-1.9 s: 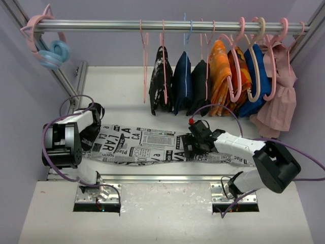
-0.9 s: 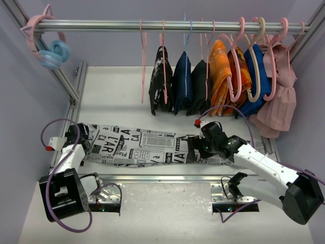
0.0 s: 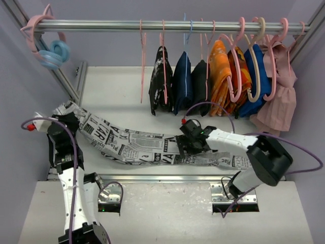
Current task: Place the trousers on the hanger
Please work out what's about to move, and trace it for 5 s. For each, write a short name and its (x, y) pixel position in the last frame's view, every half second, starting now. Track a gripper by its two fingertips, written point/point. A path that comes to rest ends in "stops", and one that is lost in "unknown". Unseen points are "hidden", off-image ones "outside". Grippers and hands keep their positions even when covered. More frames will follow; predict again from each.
newspaper-print trousers: (147, 145) (115, 140) (120, 140) (124, 143) (123, 143) (113, 139) (108, 137) (114, 140) (121, 140) (129, 141) (136, 144)
robot's left gripper: (69, 116)/(70, 115) (76, 95)/(77, 94) (92, 102)/(93, 102) (102, 113)/(103, 113) (92, 117)/(93, 116) (73, 96)/(75, 95) (84, 102)/(85, 101) (93, 108)/(94, 107) (111, 110)/(112, 109) (124, 112)/(125, 111) (147, 125)/(148, 125)
robot's right gripper: (183, 156)/(199, 151) (144, 156)/(160, 149) (163, 155)/(177, 150) (177, 157)/(187, 153) (163, 154)/(176, 149) (139, 155)/(151, 149) (132, 158)/(146, 151) (149, 161)/(163, 152) (162, 164)/(177, 156) (171, 160)/(186, 153) (178, 161)/(193, 155)

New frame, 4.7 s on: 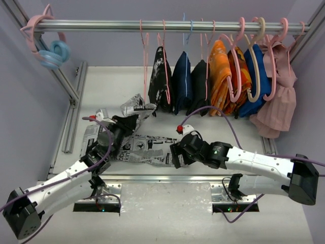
newspaper-print trousers: (131, 142) (138, 145) (139, 146) (140, 146) (140, 146) (148, 147) (164, 148) (174, 152) (165, 151) (147, 149) (147, 143)
robot's left gripper: (133, 115)/(135, 114) (149, 128)/(156, 127) (151, 141)/(168, 136) (115, 137)/(130, 128) (116, 137)/(133, 131) (116, 139)/(133, 133) (121, 135)/(139, 129) (126, 133)/(142, 129) (130, 132)/(131, 131) (97, 144)/(107, 129) (95, 137)/(108, 124)
robot's right gripper: (173, 161)/(188, 154) (180, 159)/(196, 154) (179, 155)/(193, 153) (167, 146)/(179, 147) (169, 148)/(171, 148) (174, 140)/(174, 140) (195, 149)/(195, 149) (208, 155)/(208, 155) (199, 153)/(199, 153) (172, 142)/(172, 142) (168, 131)/(168, 131)

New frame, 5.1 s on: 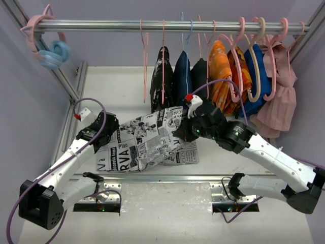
newspaper-print trousers: (148, 142) (150, 148) (153, 154) stops
pink wire hanger: (145, 62) (145, 62) (144, 62) (144, 62) (144, 62) (145, 62) (145, 62) (144, 61) (143, 73) (142, 85) (147, 107)
robot's left gripper: (98, 138)/(112, 125) (103, 137)/(118, 126) (105, 137)/(120, 127) (103, 140)/(116, 128) (105, 128)/(120, 119) (88, 120)/(106, 112) (86, 124)/(104, 116) (87, 123)/(105, 116) (88, 123)/(106, 116) (88, 122)/(107, 116) (91, 128)/(106, 116)
robot's right gripper: (176, 133)/(176, 133) (190, 148)/(196, 146) (191, 145)/(200, 143) (183, 155)/(192, 154) (173, 144)/(184, 140) (143, 115)/(157, 108) (141, 86)/(149, 84) (149, 87)/(149, 87) (146, 84)/(146, 84) (155, 119)/(155, 119) (174, 148)/(174, 148)

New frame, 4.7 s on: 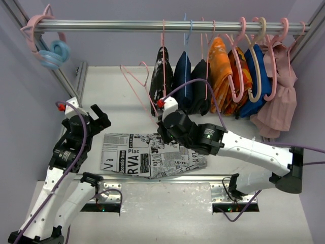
newspaper-print trousers: (153, 154) (153, 154) (153, 154) (153, 154) (152, 153) (151, 150) (155, 150) (161, 152) (166, 154) stops
pink wire hanger: (142, 95) (149, 114) (156, 132) (162, 146) (160, 146) (155, 145) (154, 144) (158, 144) (161, 145) (161, 146) (161, 147)
robot's left gripper: (87, 123)/(105, 115) (89, 139)/(102, 126) (100, 151)/(110, 138) (105, 146)/(111, 139) (112, 140)/(112, 140) (114, 128)/(114, 128) (146, 130)/(146, 130) (152, 135)/(152, 135) (163, 139)/(166, 138) (137, 128)/(147, 125) (149, 151)/(149, 151)
robot's right gripper: (159, 130)/(159, 130) (178, 156)/(178, 156) (178, 174)/(178, 174) (174, 178)/(174, 178) (166, 180)/(166, 180) (157, 181)/(157, 181) (158, 172)/(158, 172) (167, 175)/(167, 175) (170, 176)/(170, 176) (168, 178)/(168, 178) (166, 182)/(166, 182)

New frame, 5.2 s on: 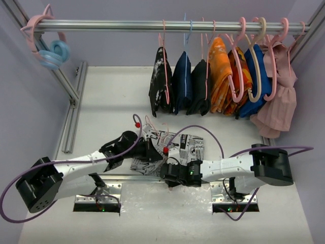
newspaper-print trousers: (167, 152) (167, 152) (167, 152) (167, 153) (165, 154) (165, 154) (165, 154) (165, 154) (164, 155) (160, 155) (160, 152)
pink wire hanger: (160, 148) (161, 148) (161, 148) (158, 149) (154, 149) (153, 149) (152, 149) (147, 151) (142, 154) (138, 158) (132, 155)
robot's left gripper: (163, 157)/(163, 157) (164, 159)/(164, 159) (149, 138)/(149, 138) (156, 160)/(156, 160) (144, 147)/(151, 144) (140, 137)/(148, 131) (151, 133)/(152, 133) (144, 132)/(144, 132) (142, 137)/(142, 137) (140, 141)/(140, 141) (131, 137)/(131, 137)
robot's right gripper: (167, 181)/(167, 181) (168, 181)/(168, 181) (170, 179)/(170, 179) (164, 183)/(164, 183) (162, 182)/(162, 182) (166, 178)/(166, 178) (164, 179)/(164, 179) (162, 186)/(172, 179) (162, 170)/(174, 165) (147, 163)/(159, 162) (152, 148)/(152, 148)

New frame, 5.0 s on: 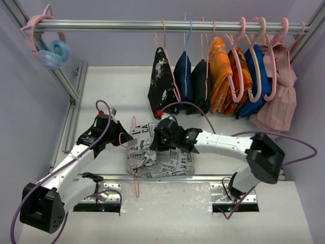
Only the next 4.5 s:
newspaper-print trousers: (160, 152) (168, 151) (171, 151) (172, 154) (170, 155) (168, 155) (167, 156) (166, 156) (165, 157) (163, 157)
pink wire hanger: (132, 155) (139, 154) (142, 154) (142, 154) (140, 156) (139, 157) (138, 157) (137, 157) stops
robot's left gripper: (131, 137)/(131, 137) (138, 136)/(138, 136) (140, 136)/(140, 136) (140, 137)/(140, 137) (139, 138)/(139, 138) (138, 138)/(138, 138) stops
robot's right gripper: (152, 148)/(152, 148) (174, 145)/(174, 145) (195, 152)/(195, 152) (200, 155)/(201, 155) (196, 153)/(205, 152) (189, 155)/(189, 155) (187, 154)/(189, 154) (185, 148)/(186, 147) (178, 144)/(184, 142) (174, 160)/(175, 159)

